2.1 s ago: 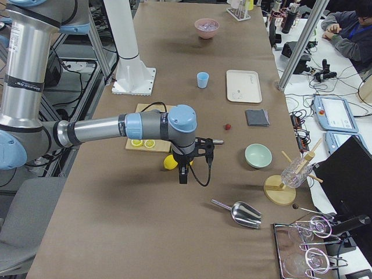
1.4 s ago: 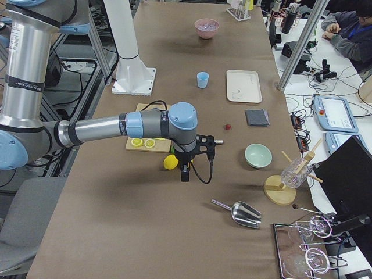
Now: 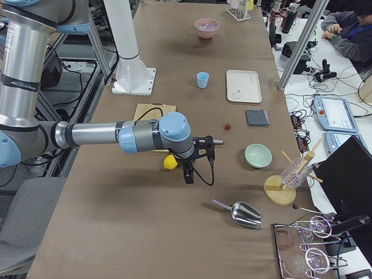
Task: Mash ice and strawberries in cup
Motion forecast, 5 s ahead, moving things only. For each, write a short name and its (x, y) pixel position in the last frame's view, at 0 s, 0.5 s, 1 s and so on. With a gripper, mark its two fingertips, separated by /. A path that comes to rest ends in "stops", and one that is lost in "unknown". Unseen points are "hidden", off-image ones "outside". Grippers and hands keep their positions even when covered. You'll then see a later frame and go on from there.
robot's left gripper: outside/(208, 1) outside outside/(216, 4) (218, 5)/(215, 9) (215, 14)/(212, 19) (208, 21)/(205, 26) (206, 25)/(203, 29) (205, 27)/(203, 30) stops
robot's right gripper: (190, 159)/(191, 179) (191, 158)/(193, 179) (195, 153)/(198, 174) (199, 145)/(202, 164) stops

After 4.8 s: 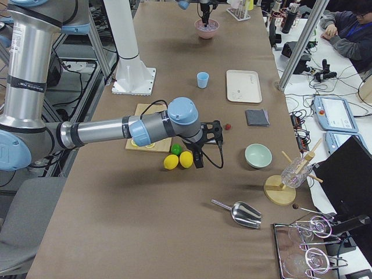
clear ice cube: (205, 27) (207, 26) (208, 25) (211, 24) (215, 24) (214, 37) (213, 50) (210, 59) (207, 65) (204, 71) hidden
robot's left gripper: (206, 27)/(204, 30) (206, 28)/(205, 30) (206, 28)/(205, 29) (212, 24)/(211, 25) (219, 24)/(219, 25) (219, 36)/(219, 37) (214, 54)/(214, 54) (206, 66)/(206, 66) (203, 72)/(203, 72) stops
robot's right gripper: (199, 145)/(201, 164) (199, 145)/(201, 165) (199, 145)/(201, 164) (199, 145)/(201, 164) (199, 145)/(201, 164) (198, 145)/(201, 165) (196, 147)/(200, 166) (195, 148)/(199, 167) stops

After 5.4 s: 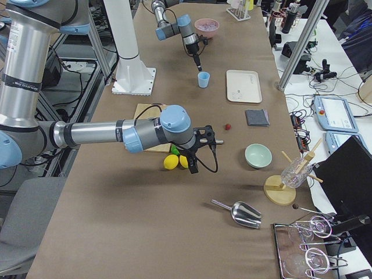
robot's left gripper: (199, 69)/(200, 73) (198, 52)/(197, 59) (205, 33)/(201, 40) (212, 23)/(206, 30) (211, 26)/(205, 31) (206, 26)/(200, 30) (206, 27)/(201, 31) (205, 28)/(201, 32) (204, 29)/(200, 33) stops

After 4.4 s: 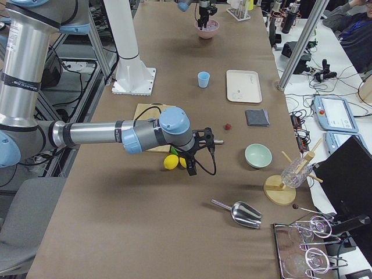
clear ice cube: (203, 28) (203, 28) (203, 28) (204, 28) (206, 29) (212, 30) (215, 34) (212, 47) (208, 59) (205, 69) hidden
robot's left gripper: (204, 31)/(200, 34) (203, 31)/(199, 34) (202, 32)/(200, 34) (202, 32)/(201, 34) (207, 27)/(205, 28) (215, 24)/(214, 25) (215, 38)/(215, 39) (209, 59)/(209, 60) (205, 68)/(206, 69) stops

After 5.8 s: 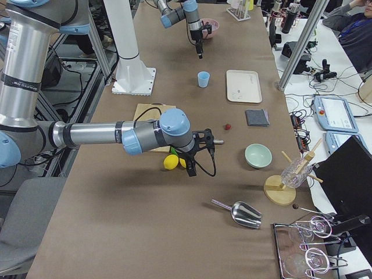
robot's left gripper: (201, 55)/(200, 60) (206, 35)/(203, 41) (208, 22)/(204, 28) (209, 23)/(204, 29) (205, 24)/(202, 30) (203, 25)/(200, 30) (203, 27)/(200, 31) (202, 29)/(199, 33) stops

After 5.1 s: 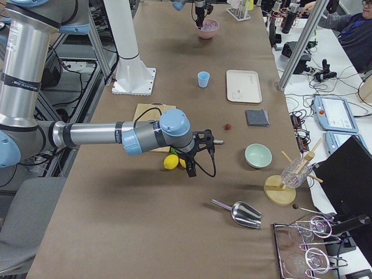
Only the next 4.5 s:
clear ice cube: (201, 28) (202, 28) (206, 28) (210, 31) (214, 37) (212, 48) (207, 64) (205, 70) (205, 73) hidden
robot's left gripper: (200, 31)/(198, 33) (200, 30)/(199, 32) (205, 29)/(204, 30) (212, 30)/(211, 31) (214, 38)/(214, 40) (211, 55)/(211, 56) (205, 66)/(206, 67) (205, 72)/(206, 73) (201, 73)/(203, 75) (197, 66)/(198, 71)

